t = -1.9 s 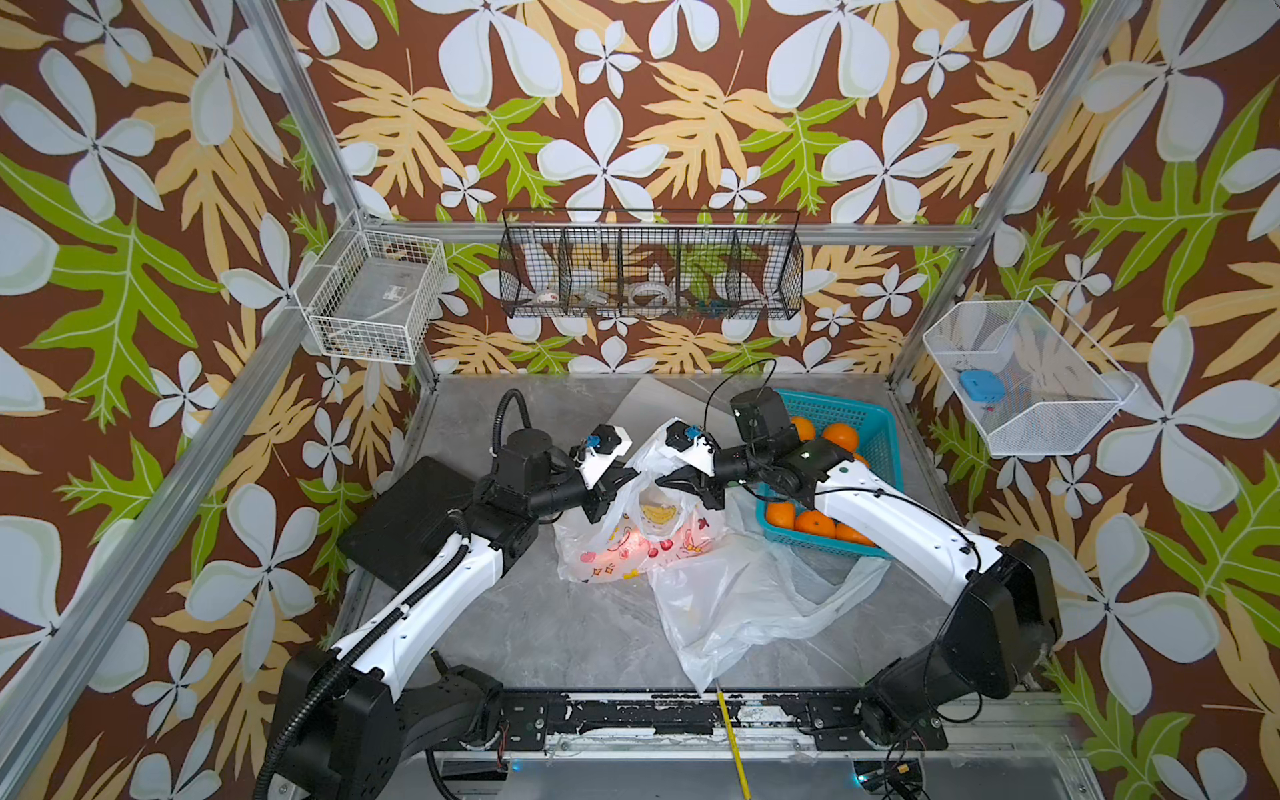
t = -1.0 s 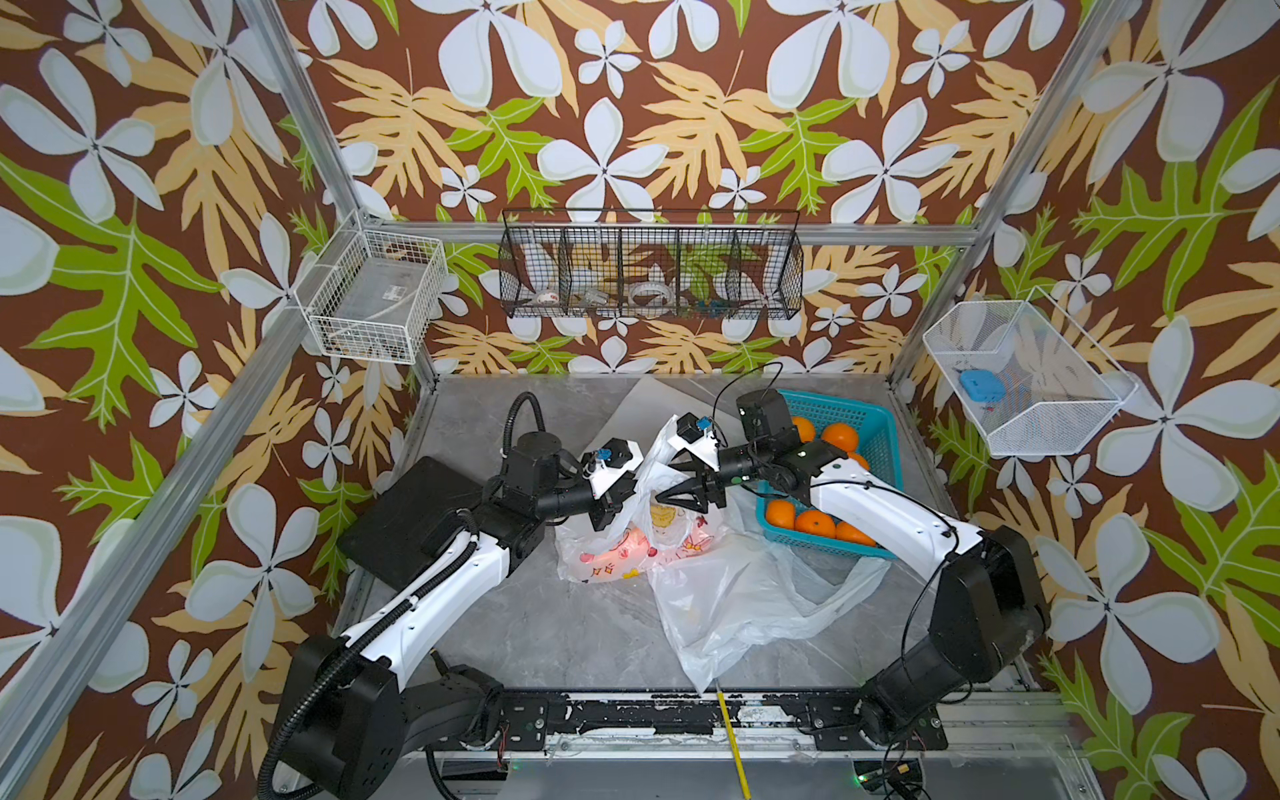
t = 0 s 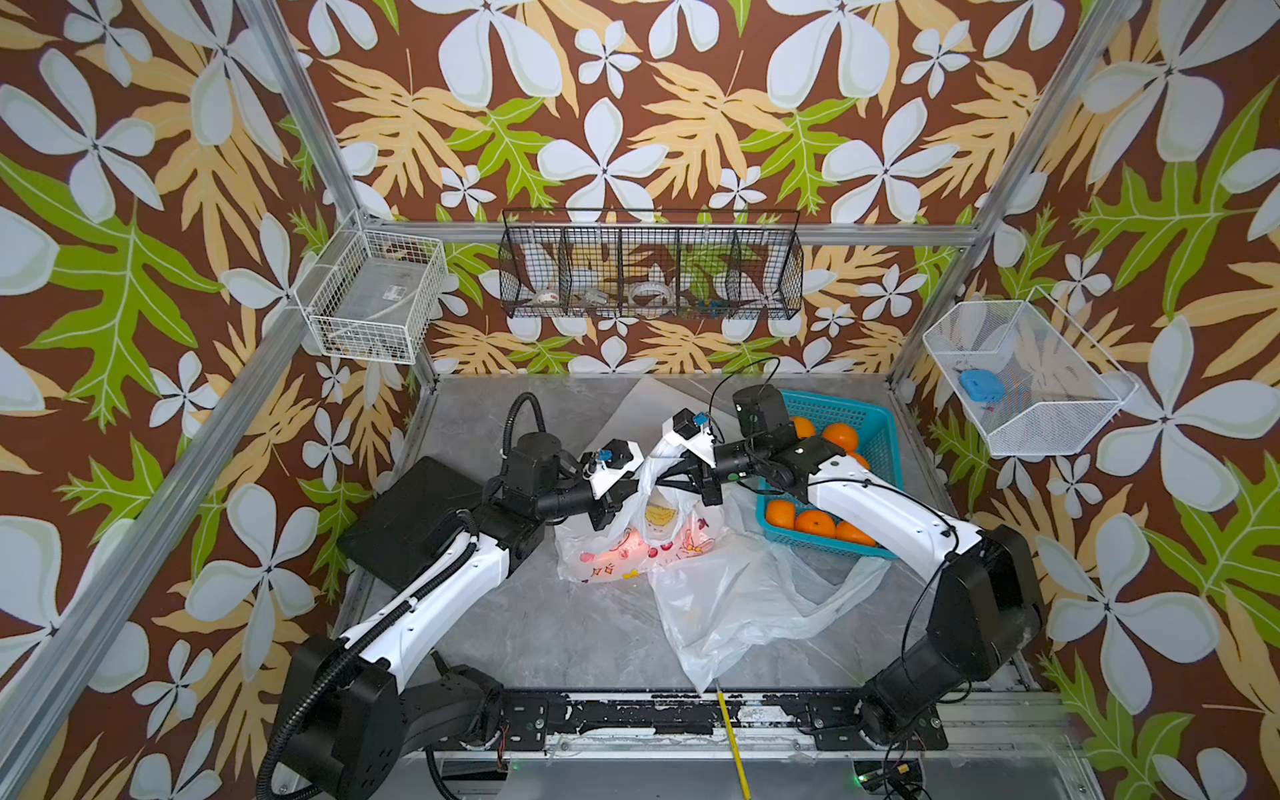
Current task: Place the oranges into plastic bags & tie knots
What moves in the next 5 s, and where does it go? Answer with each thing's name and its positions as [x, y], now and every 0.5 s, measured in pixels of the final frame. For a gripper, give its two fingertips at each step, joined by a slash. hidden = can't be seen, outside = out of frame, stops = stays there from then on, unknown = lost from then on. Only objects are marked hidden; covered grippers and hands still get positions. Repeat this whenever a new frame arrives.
robot's right gripper: [651, 481]/[651, 480] [651, 478]/[651, 477] [652, 478]/[652, 477] [683, 476]/[687, 445] [680, 451]/[681, 414] [692, 465]/[692, 464] [702, 456]/[704, 436] [675, 453]/[680, 425] [655, 490]/[656, 460] [663, 473]/[666, 441] [657, 489]/[660, 457]

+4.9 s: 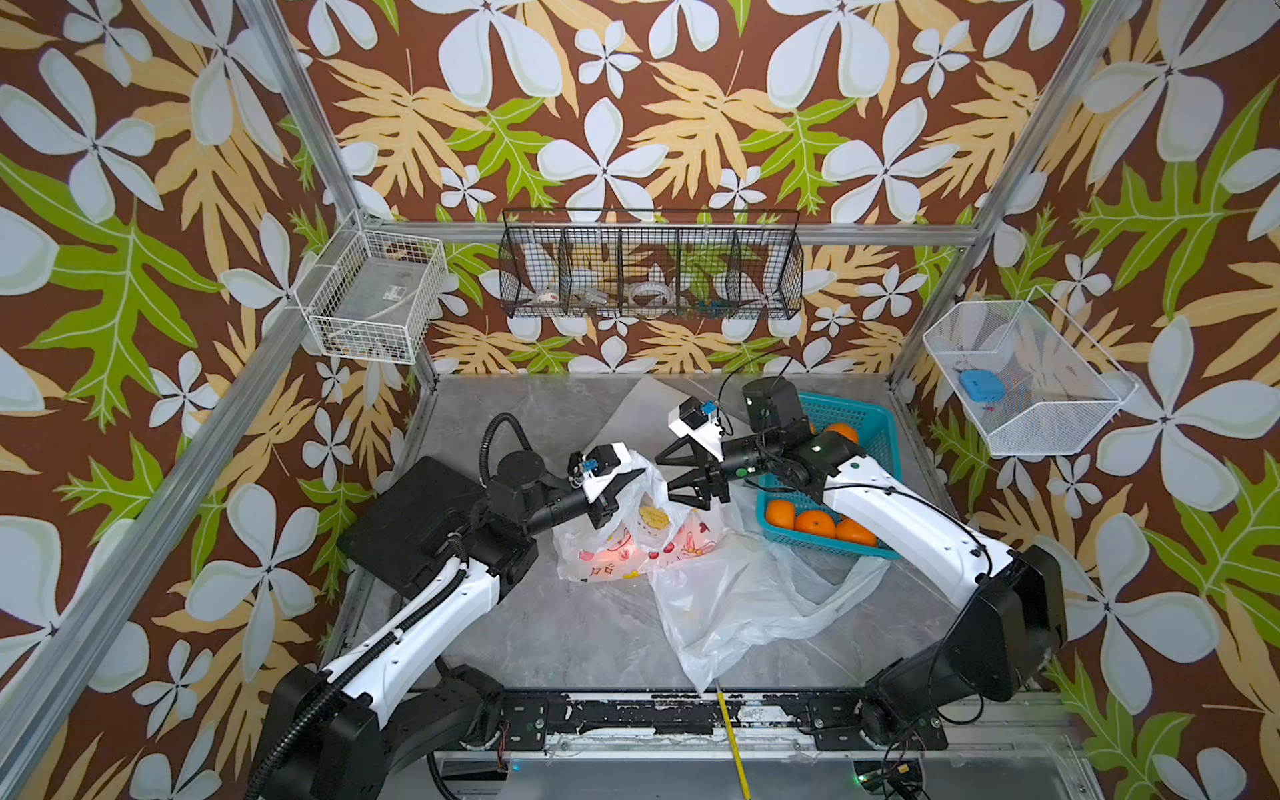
robot's right gripper: [655, 493]/[657, 462] [653, 475]/[658, 443] [653, 495]/[658, 462] [682, 443]/[692, 408] [669, 478]/[671, 465] [669, 461]/[669, 460] [683, 497]/[683, 495] [703, 471]/[709, 436] [667, 464]/[674, 427] [647, 500]/[652, 471] [667, 466]/[675, 430]

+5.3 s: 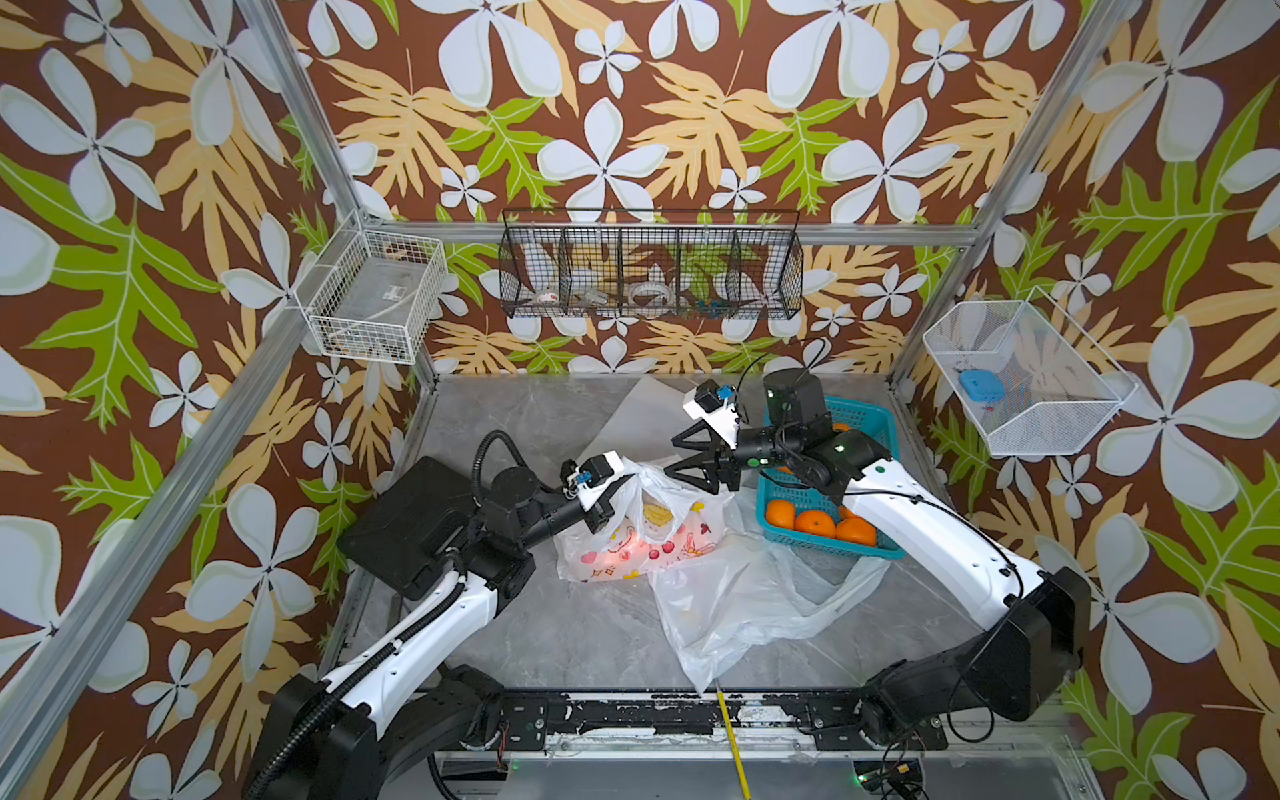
robot's right gripper: [665, 472]/[672, 444] [652, 496]/[658, 468] [641, 498]/[645, 479] [648, 476]/[649, 474] [640, 458]/[641, 457] [636, 450]/[640, 444] [634, 477]/[651, 444] [655, 449]/[656, 447] [638, 452]/[639, 451] [652, 467]/[673, 430] [642, 464]/[656, 419]

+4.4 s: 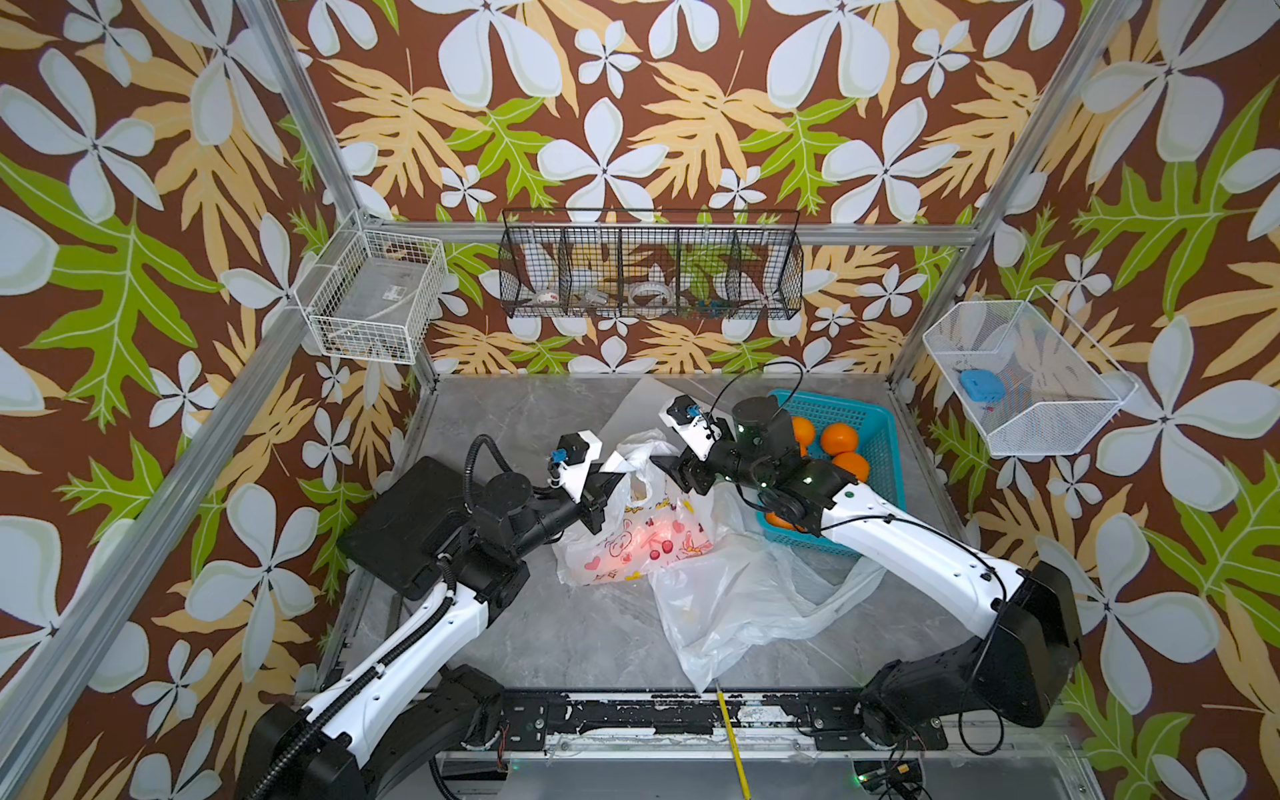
robot's left gripper: [627, 464]/[628, 465] [627, 464]/[628, 466] [627, 465]/[628, 466] [637, 489]/[638, 490] [650, 491]/[651, 493] [640, 501]/[660, 525] [561, 458]/[589, 469] [629, 483]/[645, 492] [636, 488]/[653, 496] [578, 468]/[605, 483] [619, 469]/[626, 467]
robot's right gripper: [650, 461]/[670, 430] [646, 464]/[661, 418] [633, 456]/[635, 447] [634, 464]/[634, 463] [628, 466]/[629, 465] [640, 450]/[641, 450] [637, 454]/[638, 453] stops

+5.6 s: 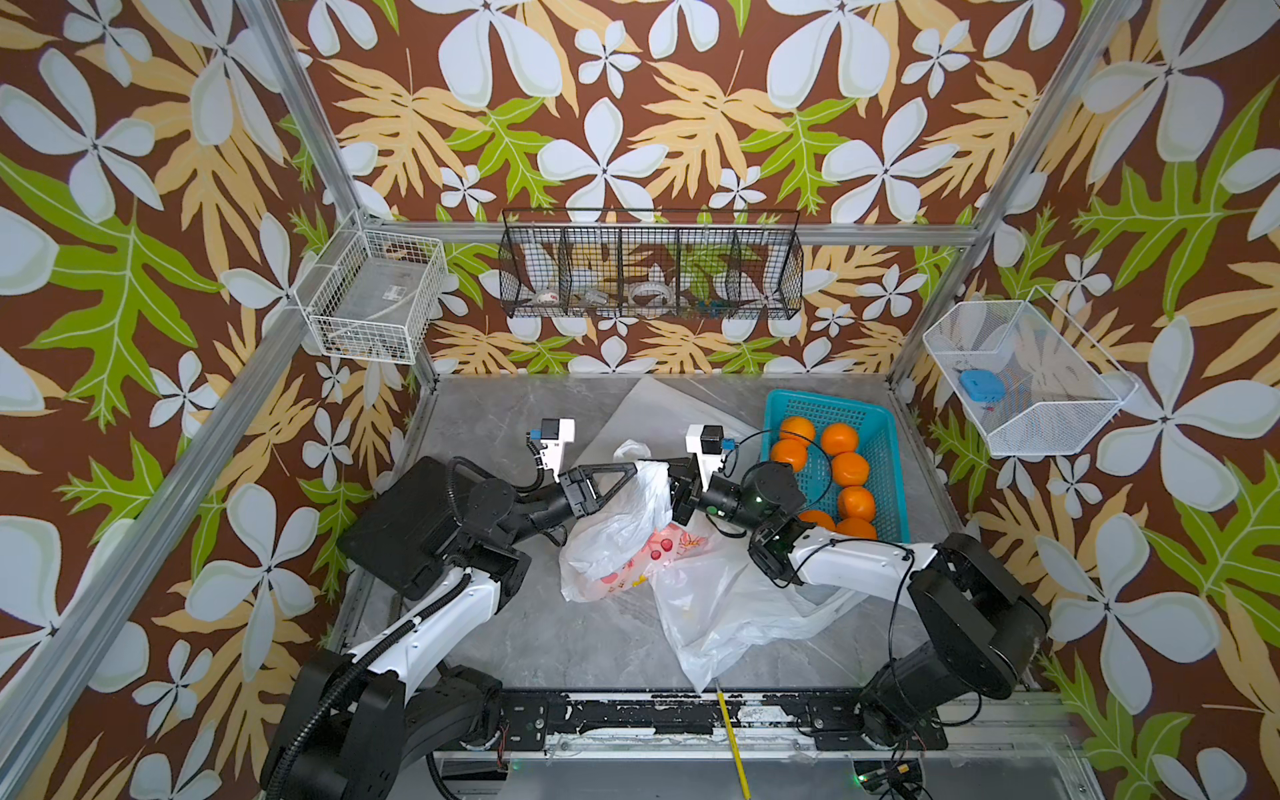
robot's left gripper: [632, 469]/[635, 468] [631, 470]/[634, 468] [632, 470]/[633, 470] [629, 469]/[629, 469] [628, 470]/[628, 470] [622, 467]/[623, 467] [575, 458]/[576, 458] [544, 477]/[554, 473] [569, 481]/[584, 471] [566, 453]/[567, 452] [550, 474]/[551, 473]
robot's right gripper: [636, 465]/[636, 464] [635, 467]/[636, 466] [635, 467]/[636, 466] [677, 485]/[697, 459] [646, 535]/[664, 506] [655, 513]/[657, 512] [706, 493]/[708, 492] [717, 495]/[719, 494] [706, 497]/[708, 497] [716, 482]/[717, 481] [744, 479]/[746, 479]

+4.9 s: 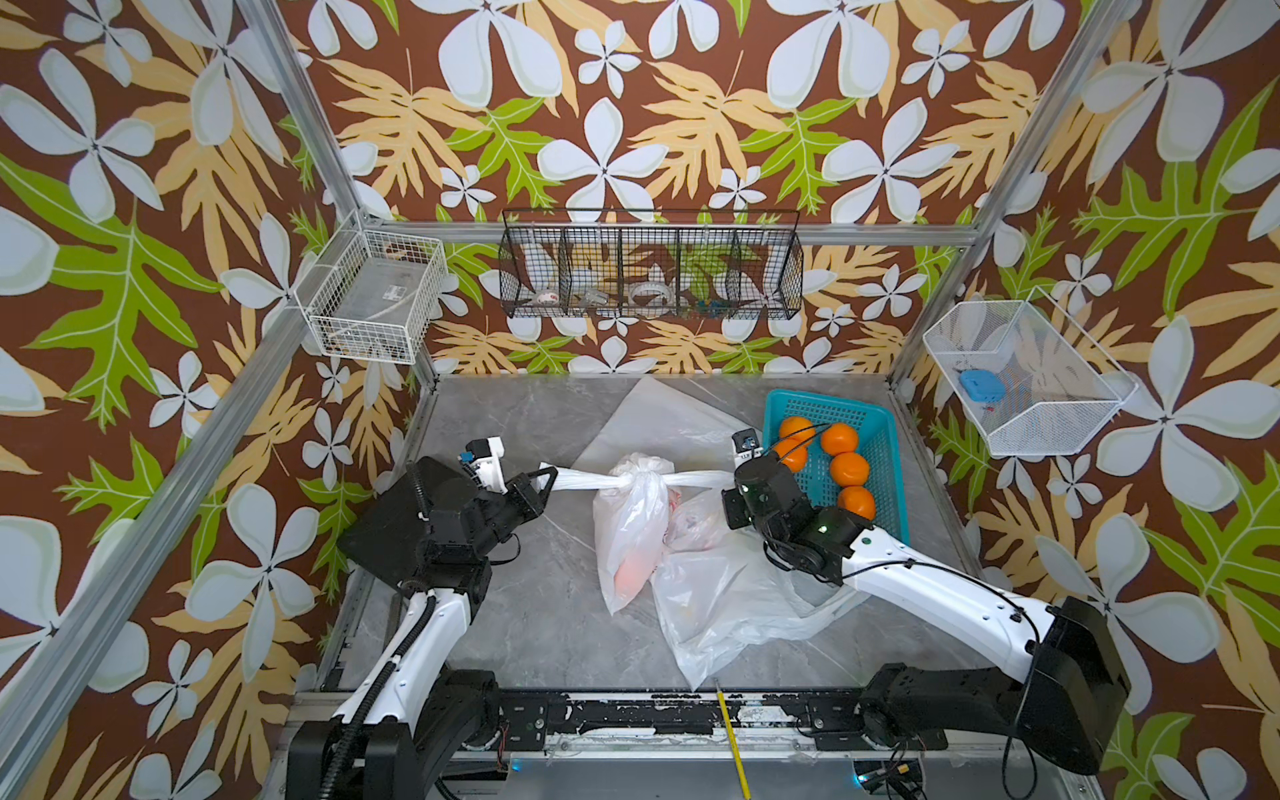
printed plastic bag with oranges: [636, 524] [628, 515] [564, 474] [539, 466] [559, 472] [572, 473] [572, 474] [572, 476] [566, 470] stops
empty white plastic bag: [742, 588] [742, 586] [741, 585] [740, 584] [740, 584] [740, 584] [734, 578] [718, 562] [688, 540] stops
teal basket of oranges: [832, 472] [832, 472] [832, 472] [832, 472] [832, 472] [832, 472] [832, 472] [830, 472] [800, 480] [802, 480] [817, 481]
robot's left gripper: [551, 470]/[552, 470] [534, 456]/[535, 456] [462, 401]/[464, 400] [428, 434]/[440, 421] [431, 435]/[461, 419] [609, 510]/[640, 514] [715, 599]/[748, 621] [707, 599]/[709, 600] [619, 548]/[621, 549] stops
robot's right gripper: [740, 479]/[741, 479] [740, 467]/[741, 466] [663, 408]/[664, 408] [599, 419]/[619, 411] [687, 414]/[733, 399] [753, 458]/[801, 451] [787, 465]/[838, 463] [793, 467]/[846, 464] [795, 471]/[847, 470] [729, 487]/[767, 489] [732, 481]/[768, 483]

